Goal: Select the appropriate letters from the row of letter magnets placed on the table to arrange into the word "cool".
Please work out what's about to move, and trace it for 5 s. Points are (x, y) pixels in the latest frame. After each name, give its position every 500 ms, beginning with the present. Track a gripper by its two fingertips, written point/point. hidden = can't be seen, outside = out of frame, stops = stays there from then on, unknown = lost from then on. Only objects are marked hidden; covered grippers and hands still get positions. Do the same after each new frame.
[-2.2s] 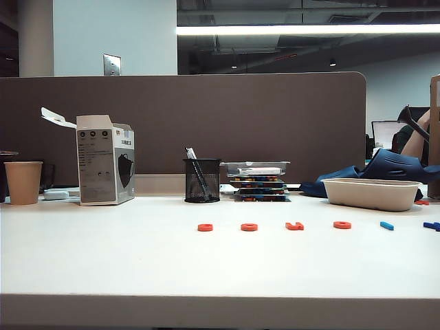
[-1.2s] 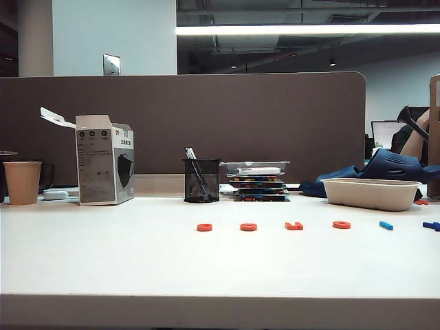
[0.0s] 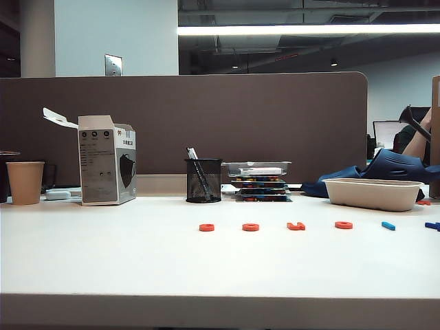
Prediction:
robot's right gripper: outside outside outside outside outside (234, 40)/(237, 41) (203, 166)/(224, 169) (190, 191)/(217, 193) (183, 209)/(212, 210) (190, 220)/(219, 220) (189, 219)/(218, 219)

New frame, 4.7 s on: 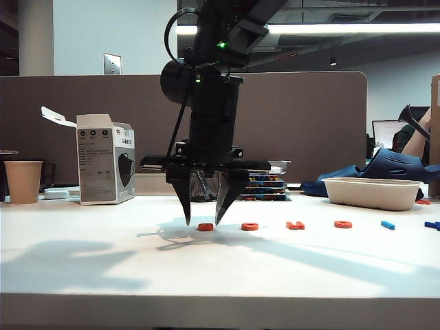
red letter c magnet: (206, 228) (206, 228) (206, 228) (206, 228) (204, 228) (204, 228) (203, 228) (206, 219) (220, 201) (268, 175) (298, 195)
robot's right gripper: (189, 220)/(218, 220) (189, 219)/(218, 219) (189, 225)/(218, 225) (191, 225)/(217, 225) (192, 226)/(213, 226) (195, 226)/(211, 226) (194, 226)/(211, 226) (200, 221)/(216, 222) (209, 199)/(225, 200) (257, 162)/(274, 160) (287, 199)/(307, 197)

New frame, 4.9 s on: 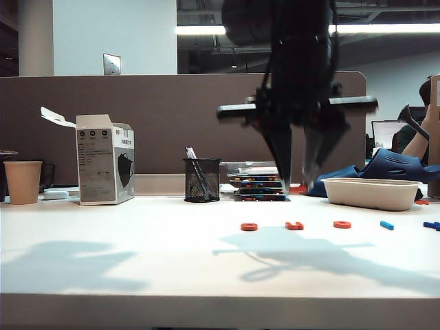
red letter c magnet: (297, 190) (304, 228) (308, 251) stops
robot's right gripper: (286, 188)/(305, 186) (298, 250)/(320, 249) (296, 251)/(317, 250) (285, 251)/(320, 250) (289, 241)/(329, 239) (269, 179)/(271, 179) (258, 186)/(260, 188) (249, 206)/(251, 208) (248, 217)/(250, 218) (247, 222)/(250, 223) (261, 225)/(264, 226)

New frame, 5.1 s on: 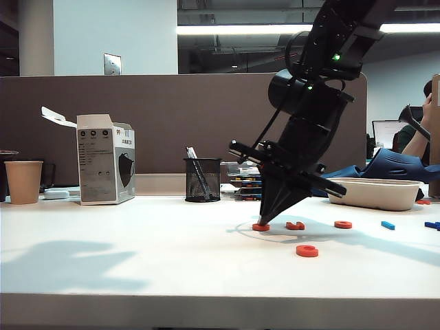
red letter o magnet: (261, 227) (285, 233) (322, 240) (343, 246) (348, 248) (355, 253) (362, 256) (359, 255) (356, 252) stops
robot's right gripper: (264, 226)/(267, 227) (286, 235)/(289, 236) (325, 242)/(329, 243) (347, 251)/(351, 252) (354, 252)/(358, 253) (356, 254)/(360, 255) (366, 254)/(370, 254) (358, 251)/(362, 252) (350, 236)/(354, 236) (347, 204)/(351, 205) (350, 196)/(353, 197)

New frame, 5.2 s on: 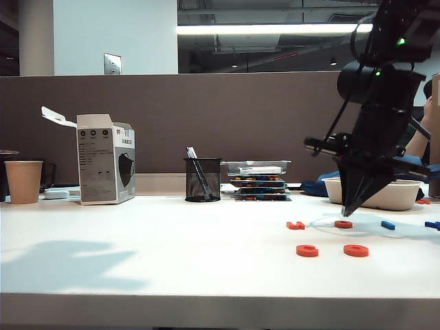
red letter o magnet: (342, 225) (342, 225) (367, 234) (399, 245) (393, 250) stops
light blue letter l magnet: (387, 225) (387, 225) (387, 225) (387, 225) (387, 225) (387, 225) (387, 225) (387, 225) (387, 225) (388, 220) (408, 203)
robot's right gripper: (344, 213)/(347, 214) (341, 221)/(344, 222) (363, 231)/(366, 232) (409, 245)/(413, 246) (393, 247)/(397, 247) (395, 235)/(399, 236) (387, 193)/(391, 194) (371, 192)/(397, 191) (377, 225)/(402, 223) (386, 227)/(390, 226) (406, 181)/(411, 181)

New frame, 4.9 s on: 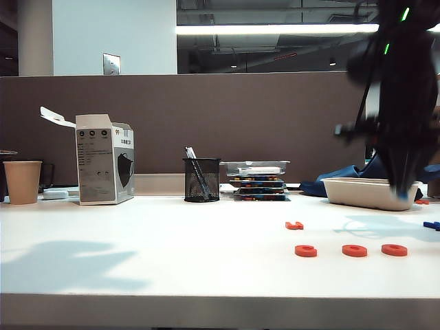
light blue letter l magnet: (401, 195) (426, 223) (436, 241) (437, 249) stops
robot's right gripper: (398, 197)/(403, 197) (432, 226)/(437, 226) (439, 250)/outside (423, 249)/outside (414, 233)/(436, 235) (394, 145)/(398, 146) outside outside outside outside outside

